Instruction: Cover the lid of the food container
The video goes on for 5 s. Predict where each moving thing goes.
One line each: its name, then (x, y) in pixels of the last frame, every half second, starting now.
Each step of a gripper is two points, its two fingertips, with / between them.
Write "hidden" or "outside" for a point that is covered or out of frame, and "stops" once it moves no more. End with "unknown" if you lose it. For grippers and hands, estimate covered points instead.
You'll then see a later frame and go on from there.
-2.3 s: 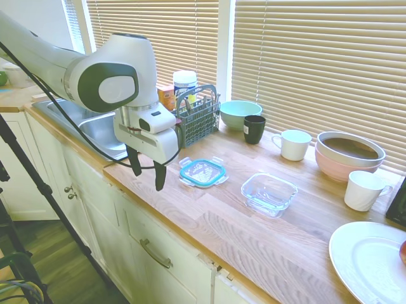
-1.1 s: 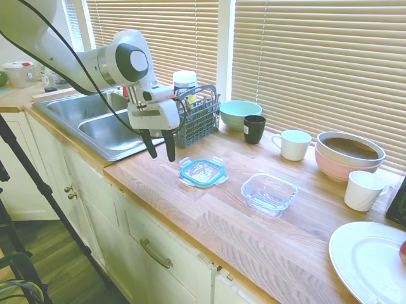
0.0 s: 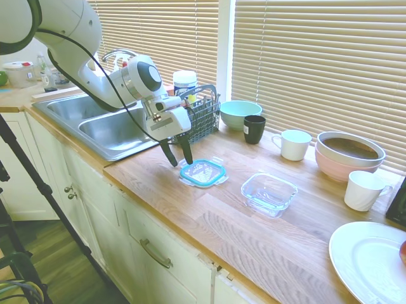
clear lid with teal rim: (203, 173) (203, 173) (203, 173) (204, 174) (206, 175) (206, 176) (197, 172) (186, 161) (182, 155) (189, 153) (206, 153)
gripper: (189, 160)/(176, 163) (196, 160)/(183, 163) (197, 160)/(184, 163) (195, 160)/(185, 164) (192, 164)/(188, 166) (190, 166)/(190, 166) (183, 159)/(183, 159) (169, 143)/(169, 143) (172, 132)/(172, 132) (182, 131)/(182, 131) (201, 129)/(201, 129)

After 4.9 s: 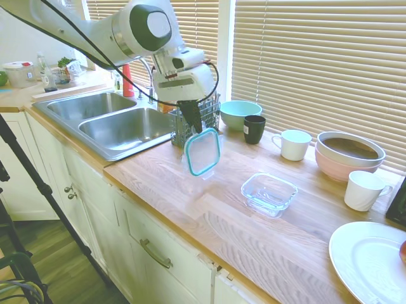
clear lid with teal rim: (202, 152) (217, 155) (228, 158) (236, 159) (244, 159) (251, 158) (256, 162) (259, 169) (261, 173) (262, 178) (263, 185)
gripper: (197, 129)/(197, 129) (215, 132)/(215, 132) (227, 133)/(227, 133) (237, 130)/(237, 130) (245, 134)/(245, 134) (255, 135)/(255, 135) (267, 143)/(267, 143) (276, 152)/(276, 152) (282, 160)/(282, 160) (285, 171)/(285, 171) (288, 186)/(288, 186)

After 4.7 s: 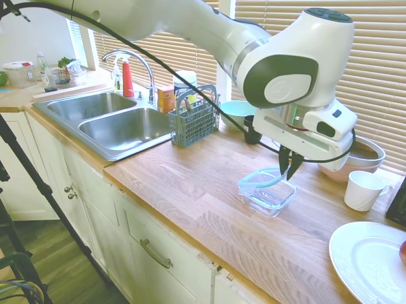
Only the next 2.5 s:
clear lid with teal rim: (262, 179) (264, 187) (271, 187) stops
gripper: (286, 175)/(286, 175) (287, 192)/(287, 192) (295, 197)/(295, 197) (298, 195)/(298, 195) (304, 194)/(296, 188) (304, 163)/(283, 153)

